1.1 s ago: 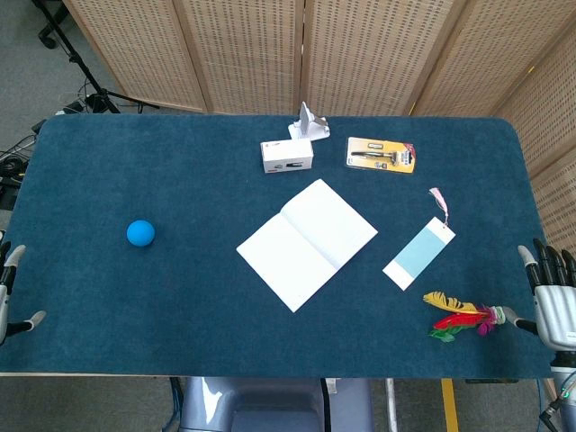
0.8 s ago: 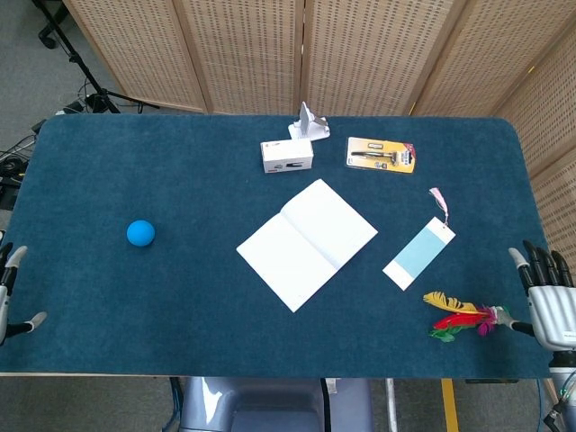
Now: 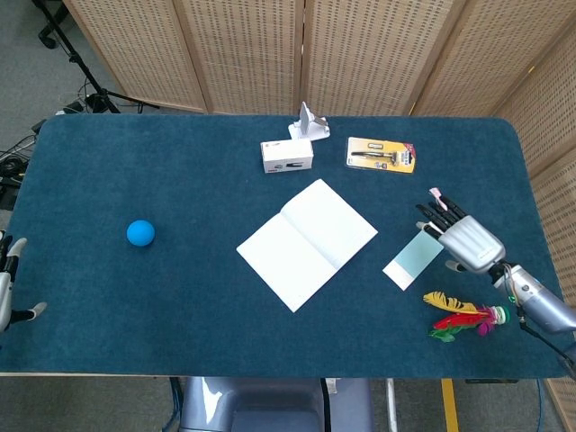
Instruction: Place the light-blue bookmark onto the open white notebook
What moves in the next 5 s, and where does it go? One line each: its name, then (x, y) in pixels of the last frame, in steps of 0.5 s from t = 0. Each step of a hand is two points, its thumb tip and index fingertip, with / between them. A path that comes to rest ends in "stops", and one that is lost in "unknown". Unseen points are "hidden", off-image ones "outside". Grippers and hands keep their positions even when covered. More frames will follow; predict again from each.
light-blue bookmark with pink tassel: (419, 253) (419, 253) (419, 253) (419, 253) (419, 253) (419, 253) (416, 253) (387, 231) (342, 222) (313, 225) (300, 237)
right robot hand: (447, 263)/(418, 224) (432, 267)/(399, 237) (428, 269)/(397, 242) (429, 270)/(398, 244) (425, 268)/(396, 245) (422, 268)/(395, 245) (419, 268)/(392, 244) (391, 249)/(368, 224) (336, 246)/(316, 230) (303, 257)/(275, 250) (292, 269)/(264, 271)

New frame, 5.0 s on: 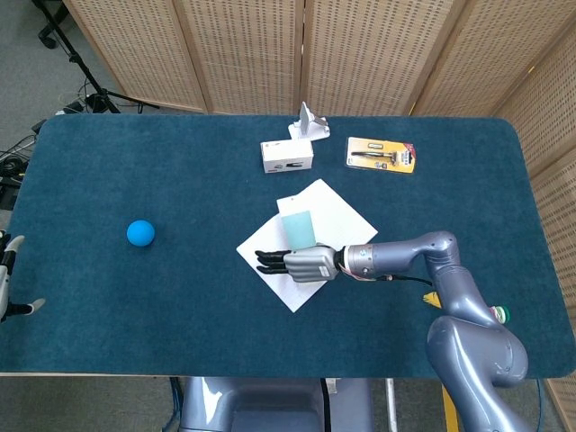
light-blue bookmark with pink tassel: (300, 237) (285, 254) (285, 254) (285, 254) (285, 254) (288, 253) (296, 252) (301, 253) (295, 251) stops
left robot hand: (44, 301)/(23, 237) (46, 301)/(25, 238) (47, 306)/(28, 240) (49, 309)/(32, 243) (47, 308)/(29, 242) (46, 307)/(27, 241) (48, 309)/(31, 243) (50, 310)/(34, 244) (52, 311)/(36, 245) stops
right robot hand: (292, 269)/(264, 271) (289, 269)/(255, 269) (311, 270)/(269, 246) (325, 293)/(300, 273) (317, 307)/(292, 287) (326, 311)/(302, 290) (341, 309)/(317, 287) (348, 305)/(325, 285) (341, 303)/(318, 282) stops

